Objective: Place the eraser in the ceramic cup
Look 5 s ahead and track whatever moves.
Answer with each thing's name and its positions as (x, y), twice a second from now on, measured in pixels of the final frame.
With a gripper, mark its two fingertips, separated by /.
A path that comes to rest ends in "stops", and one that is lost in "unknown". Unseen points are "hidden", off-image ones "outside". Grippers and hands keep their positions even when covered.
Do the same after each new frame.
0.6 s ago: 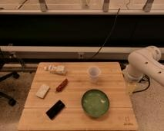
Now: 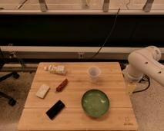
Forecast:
robot's right gripper: (126, 95)/(121, 77) (126, 95)/(121, 77) (126, 95)/(121, 77) (120, 96)/(114, 77) (113, 96)/(107, 78) (106, 96)/(98, 79) (99, 96)/(91, 79) (92, 96)/(83, 80) (90, 96)/(79, 80) (84, 97)/(73, 83) (78, 99)/(67, 85)

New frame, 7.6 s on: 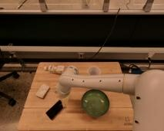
black eraser: (55, 110) (55, 110) (55, 110) (55, 110) (56, 108) (59, 104) (62, 100) (65, 97) (68, 93) (70, 89) (73, 85)
robot's right gripper: (63, 107)/(54, 92) (63, 107)/(54, 93) (62, 112)/(52, 97) (59, 117)/(48, 103) (59, 119)/(49, 106) (56, 116)/(52, 110) (56, 111)/(55, 110) (60, 107)/(59, 106) (64, 102)/(63, 102) (66, 97)/(65, 96) (67, 93)/(66, 92)

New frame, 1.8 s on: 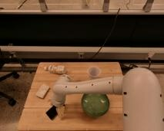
black eraser: (55, 110) (58, 106) (61, 102) (64, 98) (66, 94) (69, 91) (72, 87) (75, 83) (77, 79) (80, 75) (83, 72)
robot's right gripper: (59, 118)/(48, 105) (57, 117)/(51, 109) (56, 112)/(55, 111) (58, 109)/(57, 108) (62, 102)/(62, 101) (65, 99)/(64, 98) (67, 95)/(66, 94) (68, 90)/(67, 89) (72, 84)/(71, 83) (77, 78)/(76, 78) (83, 75)/(82, 74)

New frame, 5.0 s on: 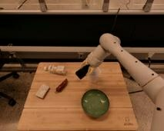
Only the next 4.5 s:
black eraser: (83, 72) (84, 71) (85, 71) (86, 70) (88, 70) (89, 70) (90, 69) (91, 69) (92, 68) (93, 68)
robot's right gripper: (83, 75)/(82, 74) (88, 72)/(87, 71) (92, 70)/(91, 69) (94, 70)/(94, 69) (95, 70)/(94, 69) (95, 71)/(95, 70) (96, 71)/(95, 70) (97, 73)/(94, 69) (98, 74)/(93, 68) (94, 72)/(91, 69)

